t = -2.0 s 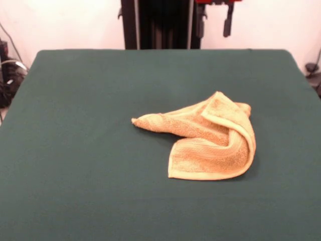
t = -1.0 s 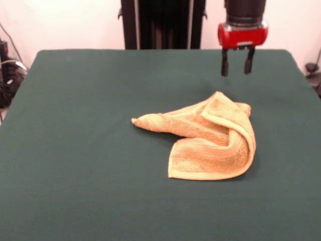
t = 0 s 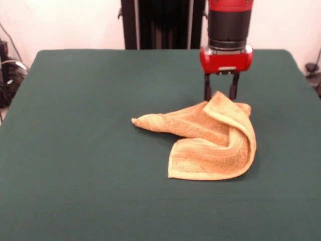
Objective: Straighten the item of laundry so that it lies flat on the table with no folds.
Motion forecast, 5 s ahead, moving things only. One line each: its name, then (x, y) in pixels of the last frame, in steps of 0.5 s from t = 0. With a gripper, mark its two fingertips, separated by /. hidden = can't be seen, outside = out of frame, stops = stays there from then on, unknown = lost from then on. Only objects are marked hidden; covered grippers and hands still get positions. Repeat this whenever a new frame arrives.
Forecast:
orange towel: (209, 138) (209, 139) (209, 139) (210, 138) (211, 132) (226, 89) (213, 54) (202, 39) (200, 35) stops
gripper: (231, 99)/(213, 100) (229, 114)/(211, 115) (221, 119)/(218, 119) (220, 119)/(219, 119) (222, 110)/(222, 110) (224, 51)/(223, 51) (210, 1)/(209, 1) outside stops

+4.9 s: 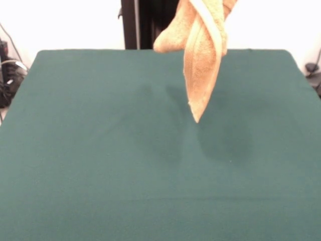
orange towel: (200, 34) (194, 37) (153, 49) (151, 87) (155, 101) (156, 104) stops
gripper: outside outside (149, 15)/(148, 15) (152, 36)/(133, 34) (159, 40)/(141, 40) (169, 41)/(151, 41) (182, 52)/(163, 52) (179, 73)/(160, 74) (174, 84)/(155, 84) (173, 84)/(155, 85) (181, 85)/(162, 85)

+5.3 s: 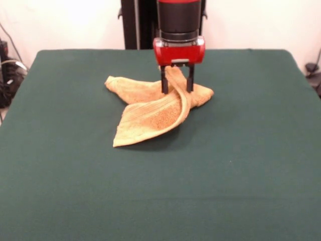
orange towel: (156, 105) (156, 105) (157, 104) (162, 94) (189, 75) (204, 61) (189, 69) (173, 65) (154, 63) (148, 73) (157, 93)
gripper: (189, 92)/(171, 92) (180, 96)/(180, 96) (180, 96)/(180, 96) (192, 61)/(192, 61) (215, 16)/(215, 16) outside outside outside outside outside (167, 16)/(167, 16)

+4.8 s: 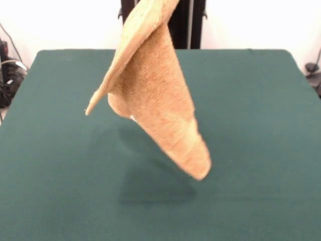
orange towel: (152, 83) (161, 102) (162, 121) (172, 124) (202, 115) (236, 108) (244, 110) (253, 116) stops
gripper: outside (171, 28)/(171, 28) (178, 56)/(178, 56) (192, 65)/(192, 65) (241, 54)/(241, 54) (279, 42)/(279, 42) (292, 44)/(270, 44) (291, 45)/(269, 45) (288, 45)/(266, 45) (271, 51)/(248, 49) (260, 71)/(237, 68)

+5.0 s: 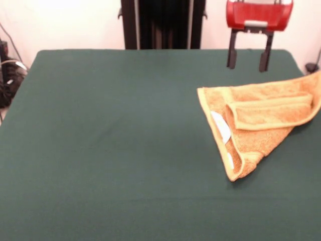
gripper: (260, 71)/(237, 68) (258, 89)/(234, 86) (255, 98)/(232, 94) (260, 102)/(238, 98) (260, 106)/(239, 102) (259, 106)/(238, 103) (244, 89)/(224, 86) (229, 87)/(210, 83) (221, 91)/(203, 87) (225, 97)/(207, 94) (232, 105)/(216, 101)

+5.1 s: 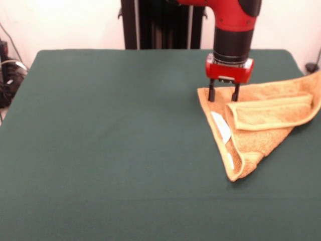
orange towel: (254, 117) (255, 117) (255, 117) (252, 115) (243, 111) (159, 93) (133, 93) (134, 99) (136, 101) stops
gripper: (232, 105)/(216, 102) (232, 105)/(216, 102) (222, 103)/(222, 103) (223, 103)/(223, 103) (213, 77)/(213, 77) (147, 43)/(147, 43) (118, 40)/(118, 40) (133, 45)/(117, 42) (139, 46)/(122, 44) (150, 48)/(131, 46) (168, 47)/(147, 45)

